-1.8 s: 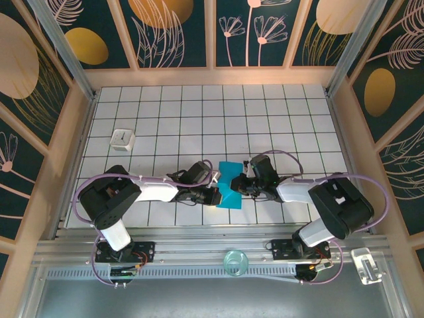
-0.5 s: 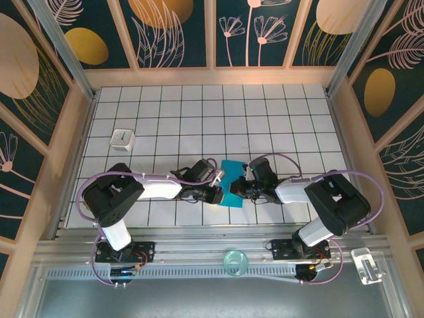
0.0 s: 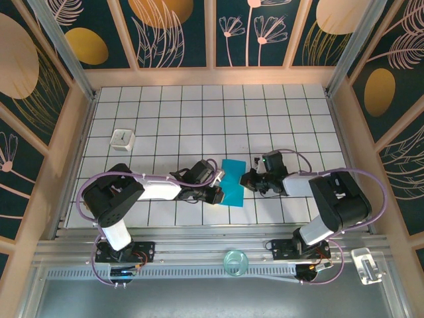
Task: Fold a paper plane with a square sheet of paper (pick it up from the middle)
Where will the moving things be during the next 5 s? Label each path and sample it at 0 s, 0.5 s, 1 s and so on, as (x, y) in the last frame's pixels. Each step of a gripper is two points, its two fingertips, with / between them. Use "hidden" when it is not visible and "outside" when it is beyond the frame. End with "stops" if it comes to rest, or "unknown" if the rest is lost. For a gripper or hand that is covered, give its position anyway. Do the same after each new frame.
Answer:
robot's left gripper: (220, 199)/(220, 199) (220, 198)/(221, 198) (220, 198)/(221, 198) (220, 198)/(221, 198) (220, 198)/(220, 198) (220, 197)/(221, 197) (221, 196)/(221, 196) (216, 191)/(222, 192) (229, 194)/(230, 194) (224, 196)/(224, 196) (213, 198)/(217, 198)
robot's right gripper: (241, 183)/(241, 183) (237, 177)/(237, 177) (226, 194)/(226, 194) (226, 195)/(226, 195) (231, 190)/(231, 190) (242, 182)/(242, 182) (238, 175)/(238, 175) (236, 184)/(236, 184) (236, 184)/(236, 184) (236, 184)/(236, 184) (232, 178)/(232, 178)

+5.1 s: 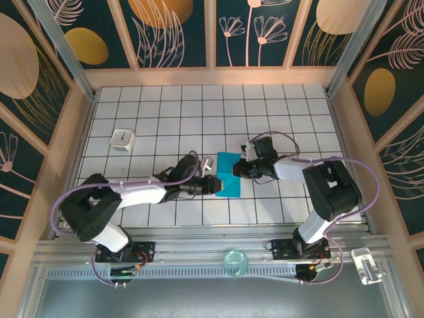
blue folded paper: (229, 175) (228, 175) (227, 174) (227, 174) (227, 172) (227, 173) (227, 173) (229, 170) (243, 143) (222, 172) (220, 175)
robot's left gripper: (218, 187)/(222, 187) (222, 173)/(222, 172) (220, 174)/(220, 174) (220, 174)/(220, 174) (220, 174)/(220, 174) (220, 174)/(220, 174) (220, 174)/(220, 174) (219, 174)/(223, 173) (189, 144)/(197, 138) (180, 158)/(188, 153) (208, 157)/(212, 154)
robot's right gripper: (233, 172)/(233, 173) (241, 185)/(245, 187) (236, 193)/(242, 195) (234, 192)/(239, 195) (230, 187)/(235, 190) (232, 185)/(236, 187) (234, 189)/(236, 190) (239, 188)/(239, 188) (240, 161)/(240, 161) (223, 196)/(223, 196) (216, 200)/(216, 200)

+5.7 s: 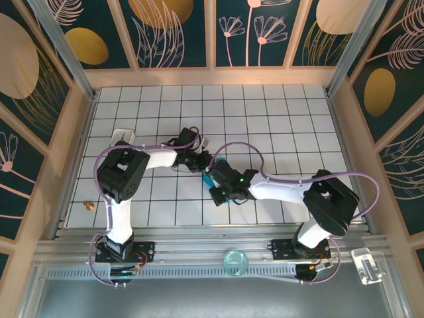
robot's right gripper: (215, 194)/(216, 194) (215, 192)/(216, 191) (219, 186)/(219, 186) (220, 185)/(221, 185) stops

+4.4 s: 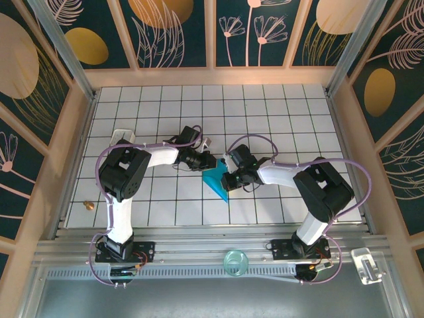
robot's left gripper: (213, 167)/(216, 167) (213, 167)/(216, 167) (212, 164)/(218, 163) (207, 165)/(208, 165) (222, 191)/(223, 191) (226, 194)/(226, 194) (225, 197)/(225, 197) (225, 198)/(225, 198) (227, 200)/(228, 200) (230, 206)/(231, 206) (215, 187)/(215, 187)

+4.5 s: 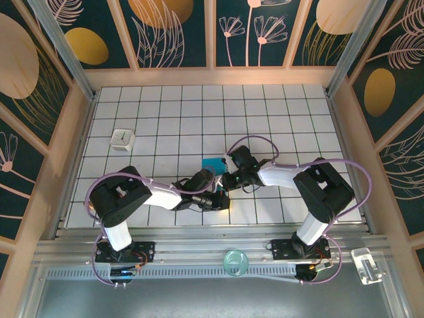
robot's left gripper: (230, 206)/(231, 206) (215, 187)/(215, 187) (217, 182)/(218, 182) (213, 186)/(213, 186) (215, 177)/(216, 177) (208, 180)/(208, 180) (212, 177)/(213, 176) (214, 181)/(215, 181) stops
robot's right gripper: (224, 185)/(224, 185) (223, 185)/(223, 185) (223, 185)/(223, 185) (223, 185)/(223, 185) (224, 185)/(224, 185) (223, 185)/(223, 185) (224, 185)/(224, 185) (224, 185)/(224, 185) (224, 185)/(224, 185) (230, 185)/(233, 185) (219, 187)/(221, 187)

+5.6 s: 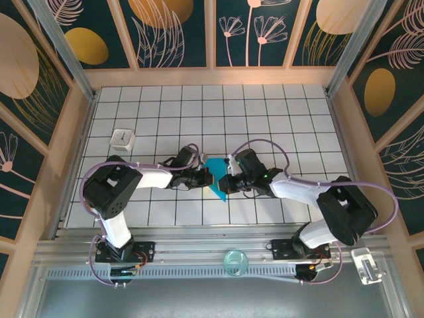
robot's right gripper: (219, 186)/(219, 186) (216, 189)/(216, 189) (217, 193)/(217, 193) (222, 197)/(222, 197) (216, 192)/(216, 192) (219, 197)/(219, 197) (223, 202)/(223, 202) (226, 206)/(226, 206) (221, 199)/(221, 199) stops

